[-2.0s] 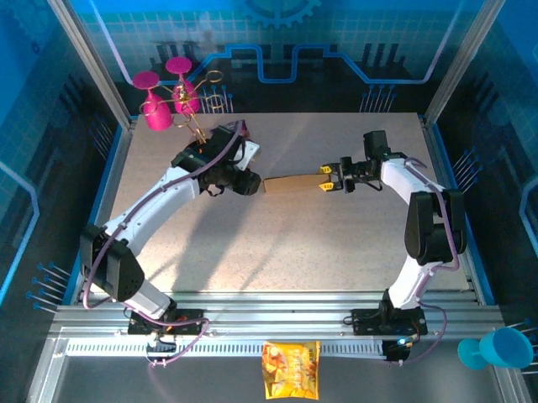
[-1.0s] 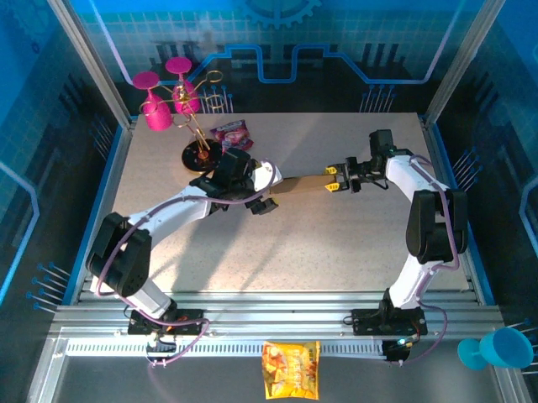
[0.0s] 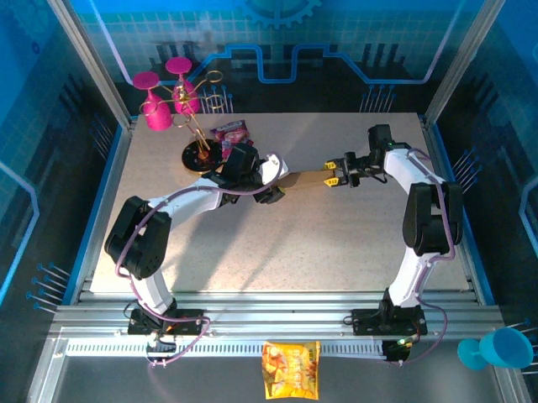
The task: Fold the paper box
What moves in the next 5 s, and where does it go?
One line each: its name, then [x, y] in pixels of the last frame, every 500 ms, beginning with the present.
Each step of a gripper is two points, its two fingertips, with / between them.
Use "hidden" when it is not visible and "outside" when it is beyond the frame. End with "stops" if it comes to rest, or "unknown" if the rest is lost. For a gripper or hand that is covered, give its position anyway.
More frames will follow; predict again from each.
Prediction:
brown cardboard box: [303, 181] [304, 178] [298, 177] [297, 177] [299, 179] [300, 180] [299, 186] [295, 195] [290, 197] [285, 199] [285, 199]
robot's left gripper: [274, 173]/[282, 190] [275, 179]/[282, 193] [278, 181]/[283, 191] [261, 155]/[271, 155] [263, 183]/[273, 177] [267, 194]/[276, 189] [273, 191]/[273, 191] [260, 211]/[260, 211] [254, 213]/[254, 213] stops
robot's right gripper: [323, 172]/[325, 181] [324, 167]/[327, 183] [325, 173]/[327, 184] [331, 170]/[335, 183] [329, 174]/[333, 187] [331, 191]/[335, 202] [344, 160]/[350, 173] [322, 170]/[334, 183] [312, 185]/[321, 199] [311, 183]/[319, 197] [300, 195]/[306, 204]

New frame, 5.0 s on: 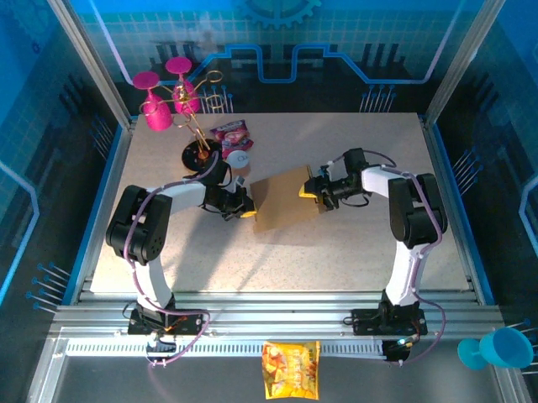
brown cardboard box: [285, 199] [288, 198] [293, 206] [295, 213] [295, 212] [291, 211] [280, 211] [269, 211] [261, 209] stops
robot's left gripper: [254, 213]/[255, 213] [242, 194]/[254, 184] [244, 210]/[252, 191] [268, 229]/[269, 205] [274, 219]/[275, 202] [273, 216]/[273, 204] [270, 217]/[270, 205] [242, 225]/[241, 213] [240, 220]/[239, 209] stops
robot's right gripper: [300, 195]/[307, 204] [304, 194]/[308, 203] [313, 199]/[315, 211] [314, 208]/[316, 220] [313, 206]/[315, 218] [314, 204]/[315, 216] [316, 197]/[318, 217] [332, 172]/[339, 191] [311, 182]/[317, 180] [301, 180]/[306, 176] [298, 187]/[302, 183]

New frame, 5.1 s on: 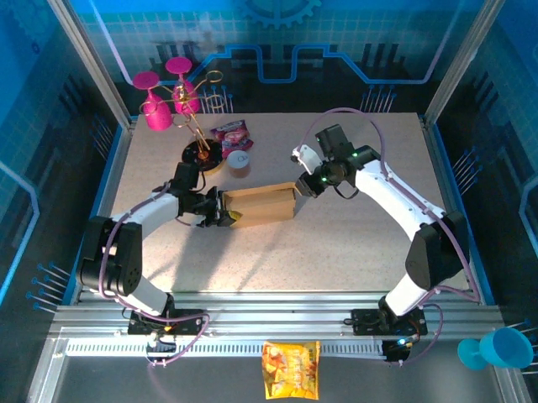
robot's right gripper: [298, 188]/[302, 185] [295, 189]/[298, 187] [296, 187]/[296, 187] [294, 188]/[295, 188] [293, 188]/[294, 188] [295, 193]/[295, 193] [294, 194]/[294, 194] [295, 195]/[295, 195] [295, 204]/[300, 203] [303, 200]/[310, 200] [304, 171]/[310, 178]

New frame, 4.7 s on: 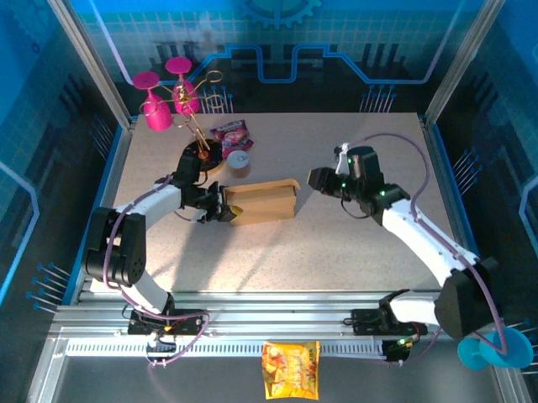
robot's right gripper: [310, 178]/[317, 180] [298, 168]/[305, 177] [290, 175]/[297, 184] [287, 178]/[296, 186] [288, 180]/[296, 187] [290, 183]/[296, 188] [292, 192]/[297, 196] [290, 189]/[296, 197] stops

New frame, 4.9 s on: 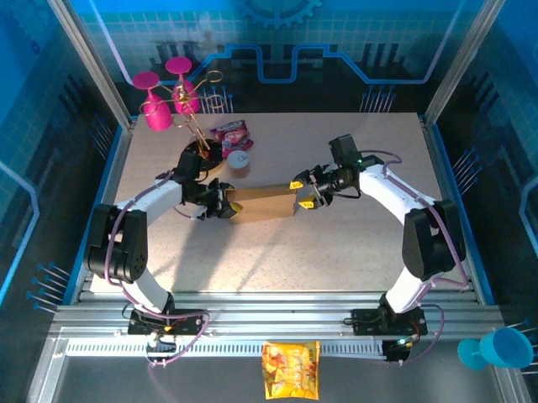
brown cardboard box: [261, 204] [261, 203] [257, 200] [257, 199] [257, 197] [256, 195] stops
robot's right gripper: [292, 189]/[299, 202] [287, 184]/[293, 199] [281, 180]/[287, 195] [279, 179]/[286, 196] [277, 181]/[283, 196] [277, 178]/[283, 194] [281, 168]/[289, 190] [295, 163]/[300, 176] [236, 181]/[243, 184] [227, 183]/[237, 185] [224, 186]/[235, 193]

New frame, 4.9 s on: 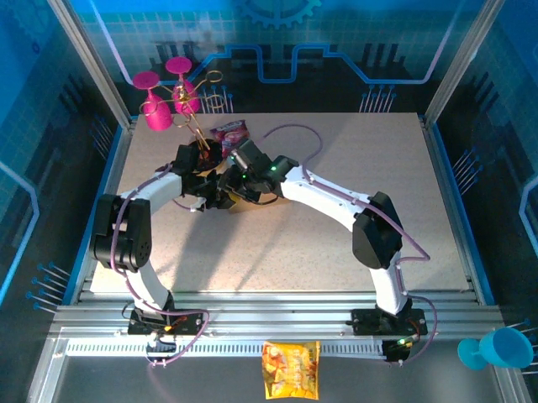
robot's right gripper: [224, 187]/[236, 193] [222, 186]/[232, 192] [224, 183]/[234, 189] [225, 187]/[234, 191] [226, 189]/[232, 193] [219, 182]/[230, 190] [220, 172]/[227, 185] [225, 173]/[230, 185] [219, 162]/[227, 166] [220, 181]/[229, 181] [222, 181]/[231, 181]

